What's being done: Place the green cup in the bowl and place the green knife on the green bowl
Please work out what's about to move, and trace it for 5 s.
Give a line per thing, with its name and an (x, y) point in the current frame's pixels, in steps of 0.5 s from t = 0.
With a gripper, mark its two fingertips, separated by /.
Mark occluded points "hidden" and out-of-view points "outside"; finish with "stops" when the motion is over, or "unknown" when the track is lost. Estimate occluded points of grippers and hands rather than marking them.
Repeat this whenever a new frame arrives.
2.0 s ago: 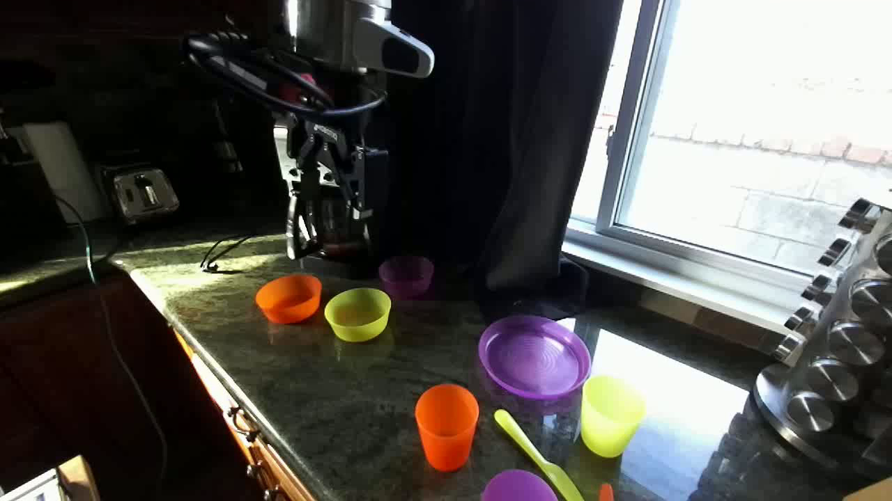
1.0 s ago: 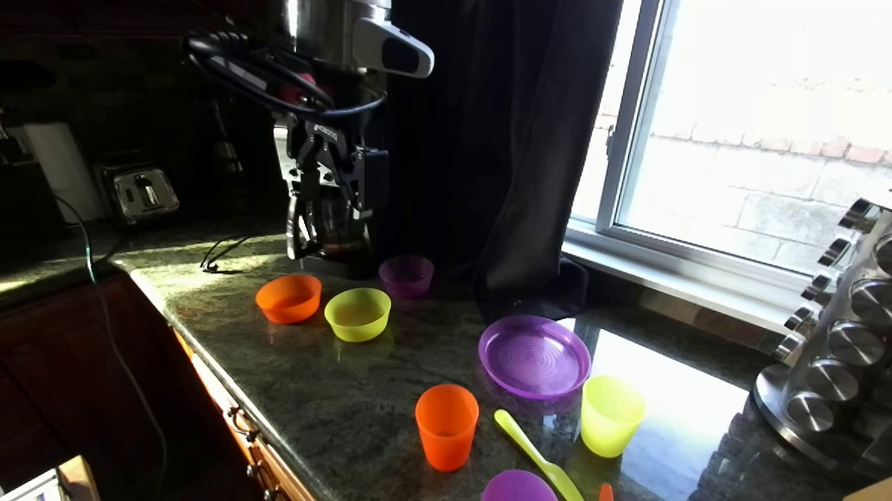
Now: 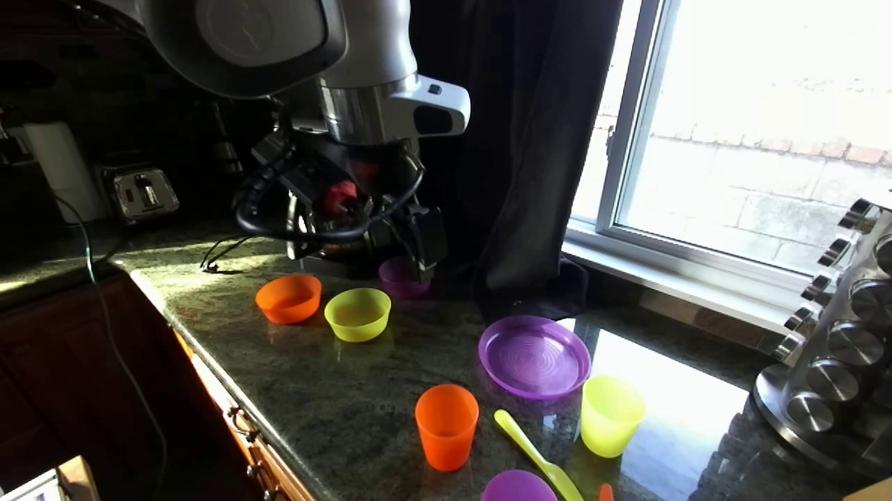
gripper: (426, 279)/(386, 246) (430, 318)/(392, 278) (431, 317)/(393, 277) (483, 318)/(448, 268) (549, 345)/(515, 283) (564, 352)/(530, 289) (591, 353)/(556, 295) (638, 382)/(593, 327) (666, 451)/(619, 385) (657, 468)/(614, 403) (630, 449)/(614, 422)

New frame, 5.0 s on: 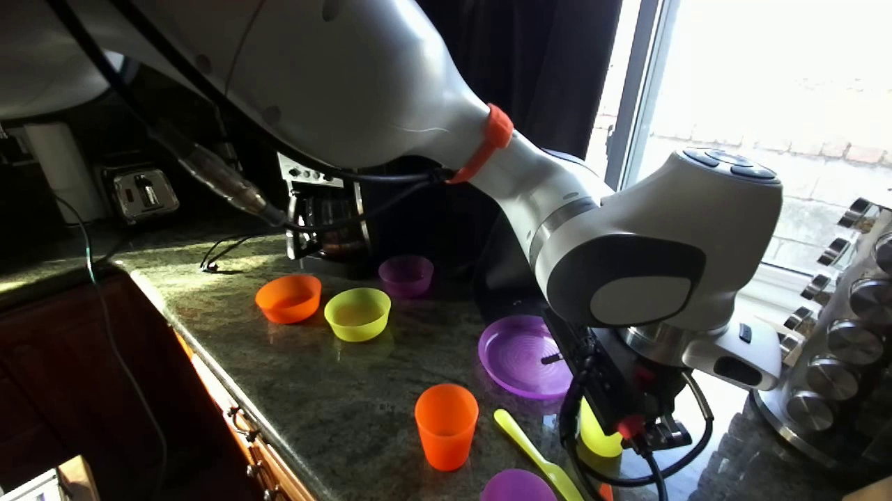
green cup: (608, 415) (610, 395) (576, 374) (533, 352) (464, 330) (399, 309) (397, 310) (378, 300) (360, 289) stops
gripper: (630, 449)/(614, 422) (627, 422)/(625, 419) (616, 392)/(614, 389) (550, 373)/(547, 370) (473, 349)/(471, 347) (421, 317)/(419, 316) (420, 317)/(418, 316) (403, 305)/(400, 304) (382, 286)/(379, 285) (373, 283)/(371, 283) (379, 290)/(377, 290)

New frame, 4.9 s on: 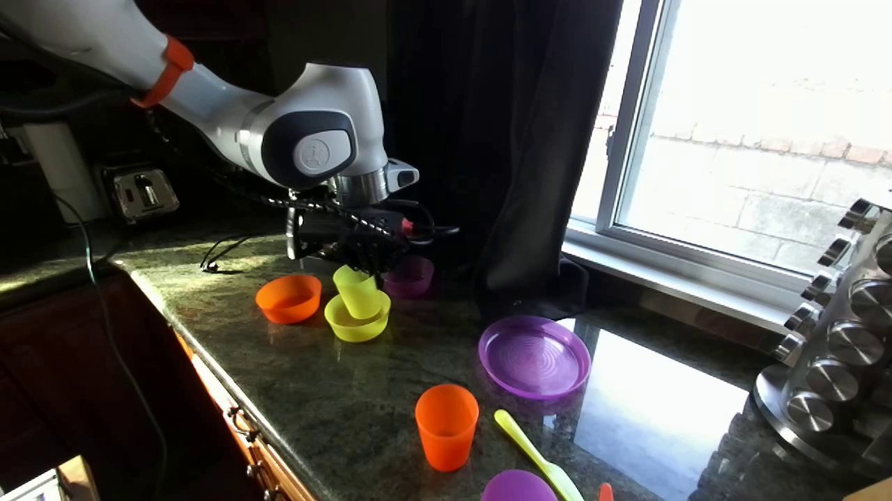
gripper: (380, 286)/(378, 286) (373, 297)/(370, 297) (370, 296)/(367, 296) (374, 298)/(360, 298) (389, 280)/(348, 281) (418, 241)/(368, 241) (470, 271)/(418, 256) (471, 272)/(419, 256) (507, 317)/(464, 285) (536, 371)/(507, 325) (546, 400)/(527, 349)

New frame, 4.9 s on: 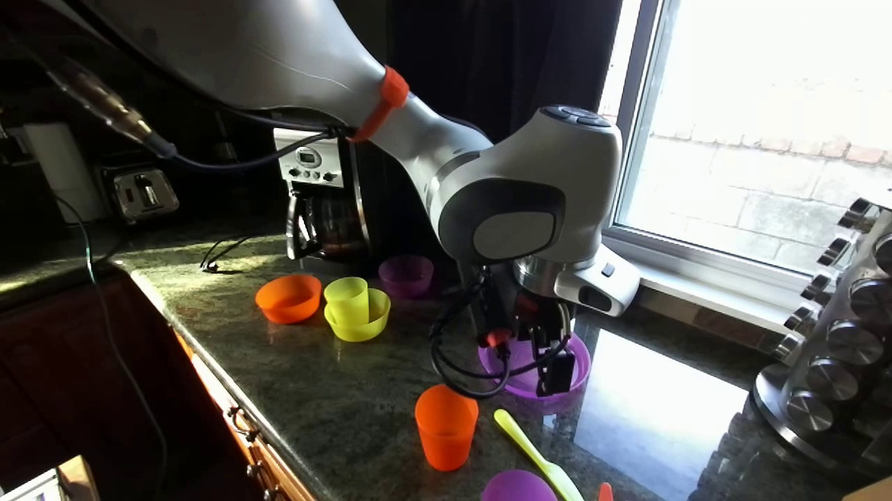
green plastic knife: (544, 463) (544, 463) (544, 463) (544, 463) (544, 463) (544, 463) (551, 461) (549, 441) (552, 386) (538, 321) (511, 286)
gripper: (544, 393)/(524, 343) (550, 419)/(536, 365) (547, 443)/(538, 385) (548, 469)/(541, 406) (542, 474)/(540, 412) (536, 474)/(535, 422) (537, 468)/(537, 443) (537, 451)/(536, 441) (552, 403)/(551, 394) (531, 326)/(531, 318) (487, 287)/(487, 280)

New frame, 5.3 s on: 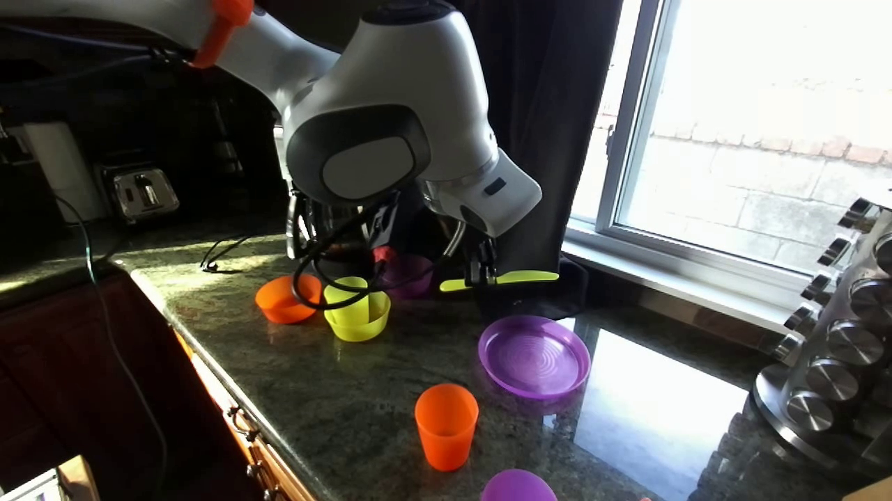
green plastic knife: (500, 280) (479, 285) (442, 291) (389, 292) (364, 289) (372, 293) (381, 296) (380, 303) stops
gripper: (491, 287)/(491, 279) (487, 289)/(487, 281) (435, 300)/(434, 293) (384, 296)/(383, 289) (354, 299)/(351, 293) (372, 299)/(367, 295) (383, 299)/(377, 296) (383, 304)/(377, 301) stops

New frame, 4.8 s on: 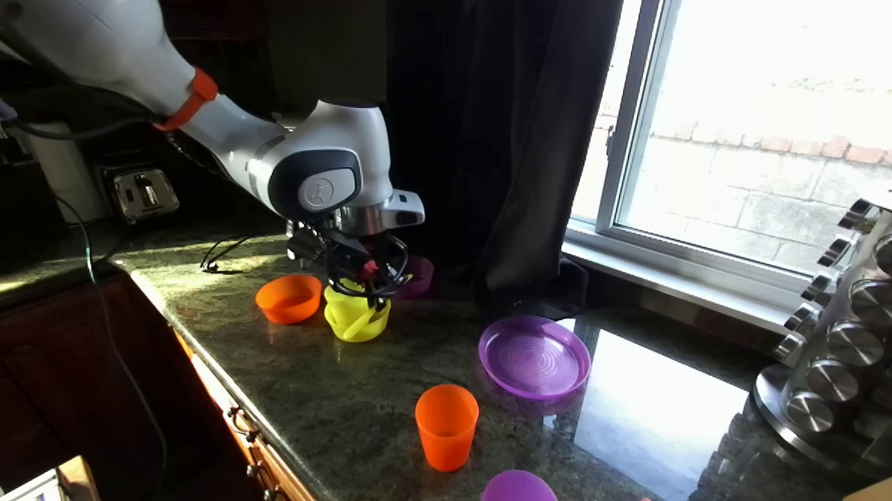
gripper: (381, 308)/(375, 305) (383, 306)/(377, 303) (382, 307)/(376, 304) (375, 311)/(369, 309) (377, 312)/(365, 307) (388, 313)/(355, 299) (392, 312)/(363, 300) (391, 304)/(369, 296) (390, 293)/(352, 276) (371, 287)/(335, 268) (353, 280)/(320, 261)

